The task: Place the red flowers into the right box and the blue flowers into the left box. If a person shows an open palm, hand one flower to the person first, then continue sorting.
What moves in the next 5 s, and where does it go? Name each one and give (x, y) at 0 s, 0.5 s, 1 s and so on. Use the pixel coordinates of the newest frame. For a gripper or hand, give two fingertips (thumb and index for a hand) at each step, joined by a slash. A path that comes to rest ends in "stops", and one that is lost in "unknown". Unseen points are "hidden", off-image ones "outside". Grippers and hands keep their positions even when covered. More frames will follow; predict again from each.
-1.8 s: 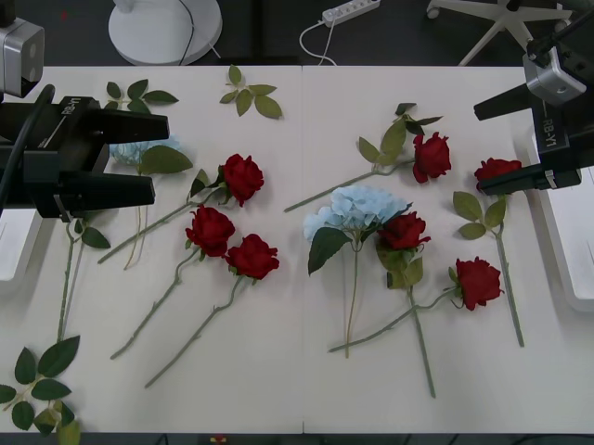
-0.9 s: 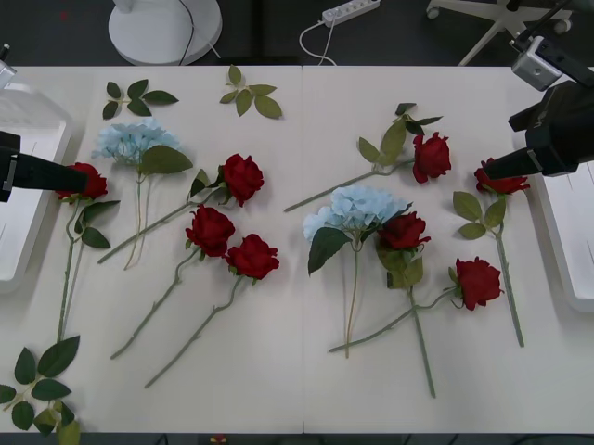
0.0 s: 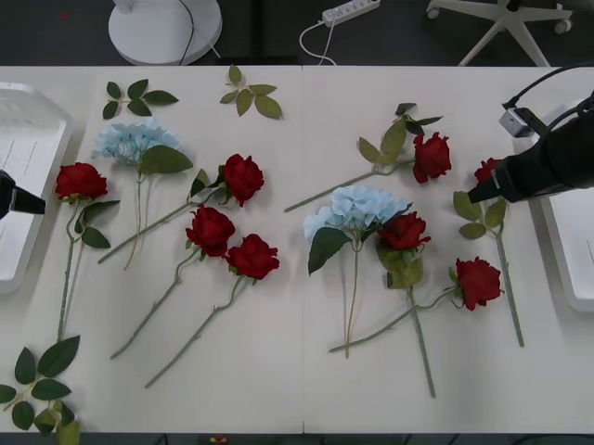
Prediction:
red rose with light leaves: (495, 227) (495, 227) (495, 227) (495, 227) (495, 227) (492, 226) (487, 227) (463, 226) (510, 164) (586, 100) hidden
red rose with dark leaves: (81, 230) (81, 230) (81, 230) (81, 230) (83, 230) (83, 230) (81, 229) (87, 224) (100, 188) (153, 119) (229, 96)
red rose with bare stem: (438, 299) (438, 299) (438, 299) (438, 299) (438, 299) (438, 299) (438, 299) (417, 293) (407, 299) stops
left gripper: (14, 189)/(45, 207) (35, 205)/(72, 217) (48, 219)/(89, 225) (49, 229)/(91, 231) (55, 237)/(99, 240) (62, 243)/(106, 246) (66, 242)/(90, 244) (74, 236)/(85, 237) (91, 208)/(102, 209) (156, 162)/(166, 162) (239, 122)/(248, 120)
right gripper: (499, 176)/(469, 197) (496, 191)/(462, 207) (495, 202)/(459, 212) (498, 208)/(458, 212) (498, 210)/(458, 213) (494, 207)/(466, 208) (485, 207)/(474, 209) (465, 201)/(457, 204) (514, 142)/(505, 145) outside outside

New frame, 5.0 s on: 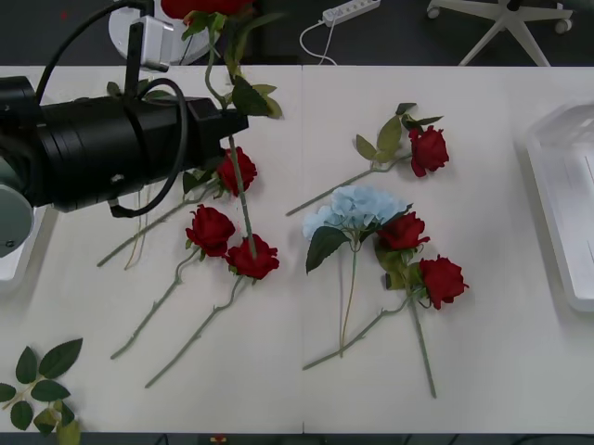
red rose with dark leaves: (229, 96) (338, 93) (365, 88) (392, 83) (397, 82) stops
left gripper: (239, 122)/(248, 120) (341, 85)/(350, 82) (368, 77)/(378, 73) (396, 69)/(406, 65) (402, 68)/(411, 63) (402, 68)/(411, 63) (402, 68)/(411, 63) (402, 68)/(411, 63) (402, 68)/(411, 63) (402, 68)/(411, 63) (394, 71)/(421, 60)
right gripper: outside outside outside (570, 121)/(542, 147) (541, 149)/(530, 179) (529, 169)/(543, 204) (501, 177)/(521, 215) (448, 181)/(461, 218) (415, 188)/(422, 217) (399, 196)/(402, 212) (389, 199)/(390, 207)

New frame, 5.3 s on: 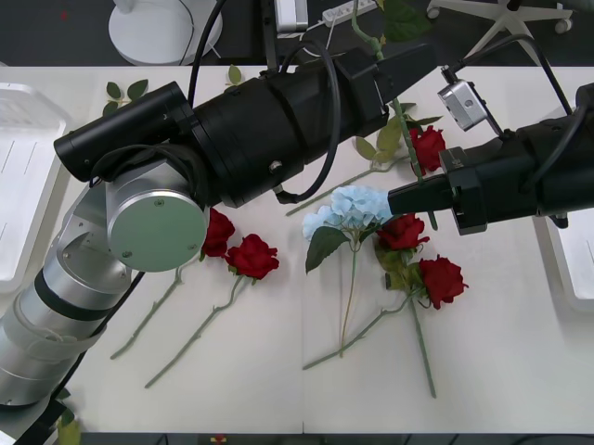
red rose with dark leaves: (395, 83) (379, 83) (458, 89) (565, 52) (592, 73) hidden hidden hidden hidden hidden hidden
blue hydrangea: hidden hidden (141, 171) (141, 171) (141, 171) (141, 171) (141, 171) (139, 169) (133, 164) (128, 159) hidden
left gripper: (382, 76)/(435, 55) (375, 79)/(444, 54) (319, 84)/(385, 64) (183, 109)/(240, 99) (121, 139)/(168, 136) (104, 168)/(147, 169) (111, 184)/(152, 188) (120, 185)/(157, 189) (119, 181)/(145, 184) (118, 176)/(133, 178) outside
right gripper: (388, 197)/(390, 206) (397, 206)/(400, 213) (476, 208)/(480, 215) outside outside outside outside outside outside (457, 197)/(501, 249) (441, 228)/(489, 276)

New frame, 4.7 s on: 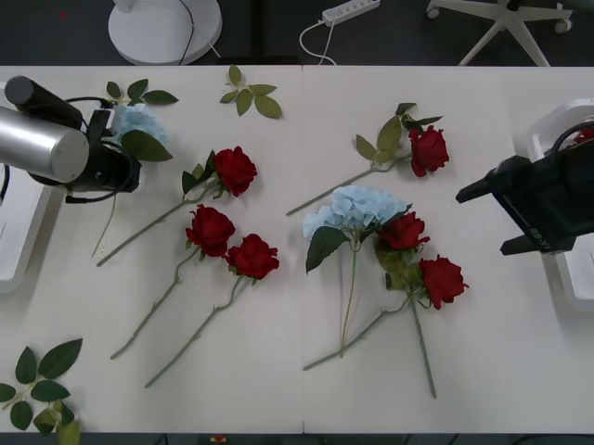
blue hydrangea: (125, 157) hidden hidden (8, 169) stops
red rose with bare stem: (406, 301) (406, 301) (406, 301) (406, 301) (406, 301) (406, 301) (405, 300) (409, 288) (442, 251) (499, 200) hidden
red rose with olive leaves: (407, 281) (407, 281) (407, 281) (407, 281) (407, 281) (407, 281) (406, 280) (406, 274) (419, 266) (430, 261) (430, 261)
left gripper: (118, 174)/(128, 176) outside outside outside (0, 132)/(17, 134) (41, 150)/(65, 157) (107, 176)/(141, 190) (157, 185)/(185, 201) (170, 194)/(194, 210) (181, 200)/(198, 213) (186, 194)/(195, 201)
right gripper: (457, 197)/(501, 249) (431, 248)/(481, 293) (402, 278)/(451, 316) (370, 292)/(413, 326) (359, 300)/(400, 331) (362, 305)/(391, 327) (372, 306)/(386, 318) (382, 296)/(390, 303) (421, 264)/(428, 270) (480, 219)/(487, 225) outside

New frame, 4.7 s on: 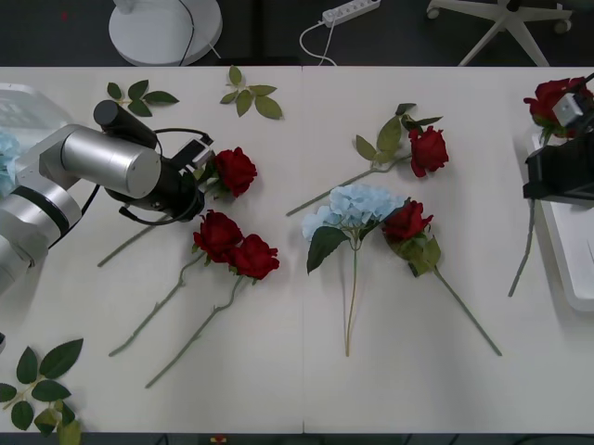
red rose with bare stem: (548, 164) hidden hidden hidden hidden (575, 179) stops
red rose with dark leaves: (195, 195) (200, 188) (206, 182) (224, 134) (249, 85) (290, 73) (352, 76) (370, 76) stops
left gripper: (185, 199)/(193, 207) (188, 191)/(196, 198) (191, 182)/(199, 189) (205, 139)/(213, 144) (230, 84)/(238, 86) (289, 21)/(297, 19) (336, 8)/(344, 5) (349, 5)/(357, 1) stops
right gripper: (525, 188)/(533, 194) outside outside outside outside outside outside (530, 148)/(522, 168) (532, 165)/(522, 187) (522, 212)/(503, 241) (481, 250)/(461, 269)
human hand: outside outside outside outside outside outside outside (360, 22)/(390, 105) (343, 30)/(379, 107) (340, 27)/(375, 101) (343, 25)/(381, 97)

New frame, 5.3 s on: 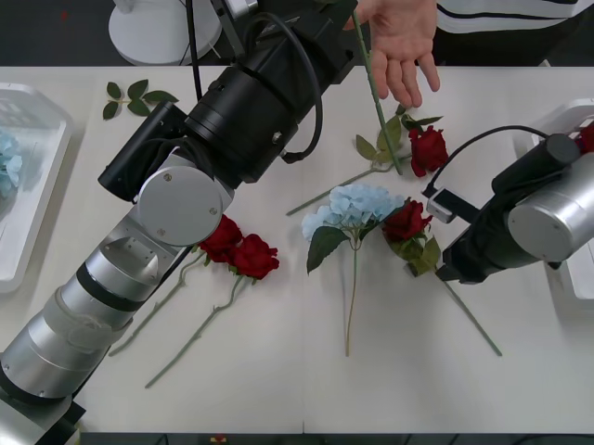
red rose with olive leaves: (430, 261) (430, 261) (430, 261) (431, 258) (422, 249) (474, 211) (534, 127) (522, 36) hidden hidden hidden
right gripper: (459, 260)/(436, 274) (449, 269)/(420, 282) (446, 274)/(416, 289) (438, 274)/(424, 283) (428, 264)/(419, 270) (482, 226)/(475, 231) outside outside outside outside outside
human hand: (343, 26)/(382, 96) (342, 24)/(375, 92) (343, 25)/(377, 93) (344, 29)/(382, 95) (344, 29)/(380, 95) (340, 27)/(371, 92) (343, 29)/(376, 91) (361, 21)/(392, 83) outside outside outside

